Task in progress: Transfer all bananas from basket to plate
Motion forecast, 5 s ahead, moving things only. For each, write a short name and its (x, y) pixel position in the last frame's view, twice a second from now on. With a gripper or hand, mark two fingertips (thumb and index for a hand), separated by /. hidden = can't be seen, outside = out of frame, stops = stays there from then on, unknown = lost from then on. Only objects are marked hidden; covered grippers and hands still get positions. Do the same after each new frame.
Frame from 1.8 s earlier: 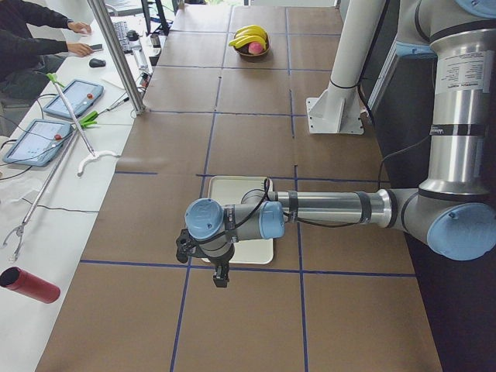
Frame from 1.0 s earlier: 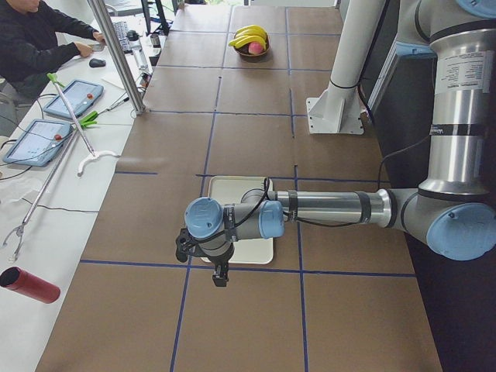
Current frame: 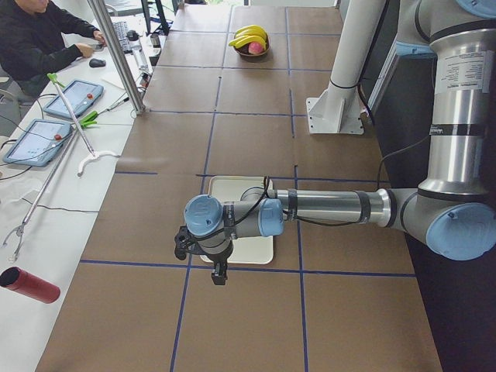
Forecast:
hand on the left: (91, 47)/(95, 51) (98, 46)/(101, 49) stops
robot's left gripper: (225, 277)/(229, 249) (225, 277)/(228, 248) (225, 277)/(228, 248) (225, 277)/(228, 248) (223, 274)/(227, 245) (222, 273)/(225, 244) (221, 271)/(225, 242) stops
robot's right gripper: (253, 1)/outside outside (253, 2)/outside (256, 6)/(256, 3) (256, 15)/(256, 12) (256, 22)/(256, 18) (257, 28)/(258, 24) (257, 29)/(258, 26) stops

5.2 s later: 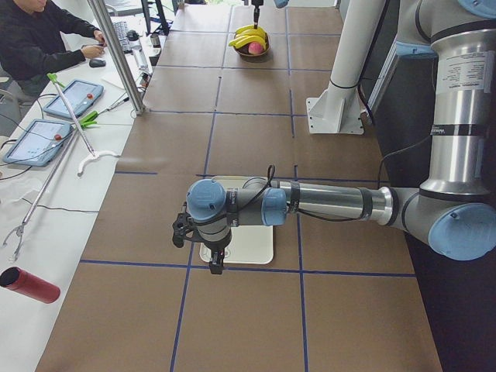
large yellow banana: (251, 29) (250, 19) (249, 8) (244, 10) (235, 25) (226, 40) (234, 50) (248, 59) (247, 63) (246, 66) (246, 69)
robot's left gripper: (221, 267)/(225, 239) (221, 267)/(225, 239) (221, 267)/(225, 239) (215, 245)/(217, 217) (207, 204)/(208, 178) (207, 153)/(206, 130) (222, 102)/(218, 80) (231, 81)/(226, 60) (234, 75)/(228, 56) (236, 75)/(231, 57) (240, 75)/(235, 58)
robot's right gripper: (257, 30)/(257, 29) (257, 22)/(257, 21) (256, 5)/(255, 5) (246, 2)/(246, 3) (231, 27)/(231, 28) (235, 51)/(235, 52) (247, 65)/(245, 66) (250, 69)/(248, 70) (254, 68)/(253, 69) stops

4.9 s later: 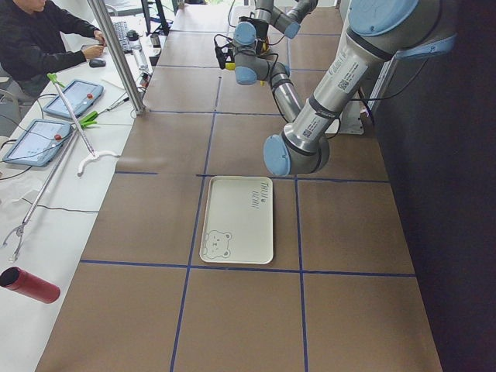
large yellow banana: (246, 69) (245, 69) (245, 69) (237, 85) (227, 124) (230, 170) (233, 217) (232, 233) (232, 240) (232, 245) (232, 246)
robot's left gripper: (240, 75)/(235, 58) (239, 71)/(237, 62) (238, 69)/(236, 62) (229, 82)/(227, 75) (215, 124)/(213, 118) (218, 184)/(216, 177) (225, 223)/(223, 216) (222, 238)/(220, 231) (225, 246)/(222, 238) (224, 241)/(218, 223) (218, 206)/(213, 188)
robot's right gripper: (255, 67)/(253, 68) (256, 67)/(254, 68) (258, 62)/(253, 66) (261, 54)/(256, 58) (259, 44)/(255, 47) (250, 38)/(250, 36) (249, 36)/(248, 31) (249, 34)/(248, 29) (249, 33)/(247, 29) (248, 32)/(247, 27) (253, 24)/(250, 18)

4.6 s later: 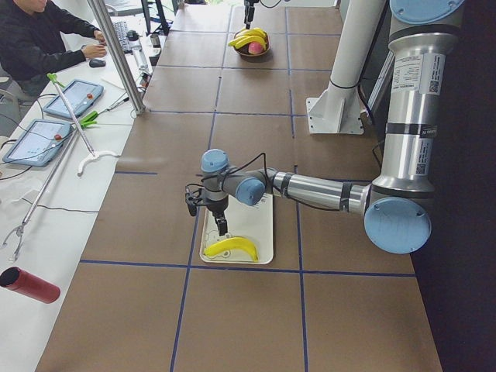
robot's left gripper: (223, 236)/(217, 218) (218, 199)/(213, 180) (219, 174)/(213, 156) (220, 167)/(214, 150) stops
robot's right gripper: (249, 31)/(247, 26) (255, 23)/(252, 16) (259, 22)/(255, 15) (258, 26)/(256, 21) (258, 32)/(256, 27) (259, 35)/(257, 29) (259, 36)/(257, 31) (259, 36)/(257, 31) (258, 37)/(256, 31) stops

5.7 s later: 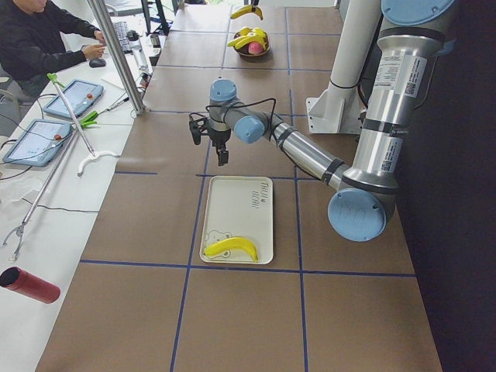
slimmer yellow banana: (247, 11) (242, 19) (247, 37) (253, 52) (257, 56) (260, 59) (260, 59) (260, 59) (242, 89) (235, 136) (233, 193)
robot's left gripper: (221, 164)/(216, 146) (223, 144)/(217, 126) (228, 108)/(221, 89) (229, 82)/(221, 63) (244, 69)/(236, 50) (253, 68)/(245, 50) (250, 63)/(247, 56) (247, 64)/(244, 57) (232, 96)/(229, 90) (222, 160)/(220, 154) (226, 205)/(224, 199)
robot's right gripper: (254, 12)/(252, 9) (243, 18)/(242, 17) (245, 35)/(245, 35) (260, 54)/(259, 55) (268, 60)/(266, 61) (268, 59)/(266, 61) (268, 58)/(266, 60) (271, 52)/(267, 56) (273, 46)/(270, 51) (272, 46)/(269, 50) (269, 49)/(267, 51)

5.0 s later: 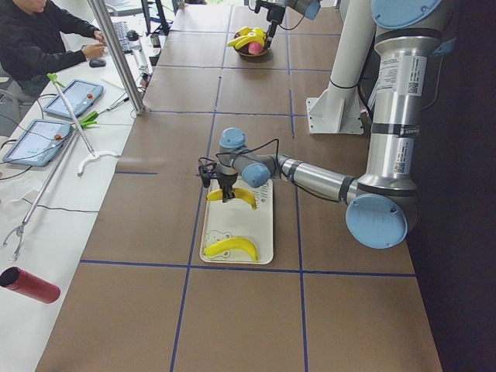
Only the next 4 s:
slimmer yellow banana: (233, 195) (233, 211) (233, 222) (233, 226) stops
robot's left gripper: (226, 207)/(224, 201) (226, 224)/(223, 218) (226, 228)/(224, 221) (223, 220)/(221, 203) (222, 195)/(219, 177) (224, 178)/(219, 159) (228, 171)/(223, 152) stops
robot's right gripper: (269, 49)/(266, 52) (268, 49)/(266, 52) (268, 49)/(266, 52) (265, 48)/(264, 50) (261, 46)/(261, 44) (260, 39)/(259, 36) (257, 30)/(257, 29) (257, 38)/(257, 35) (257, 41)/(258, 38)

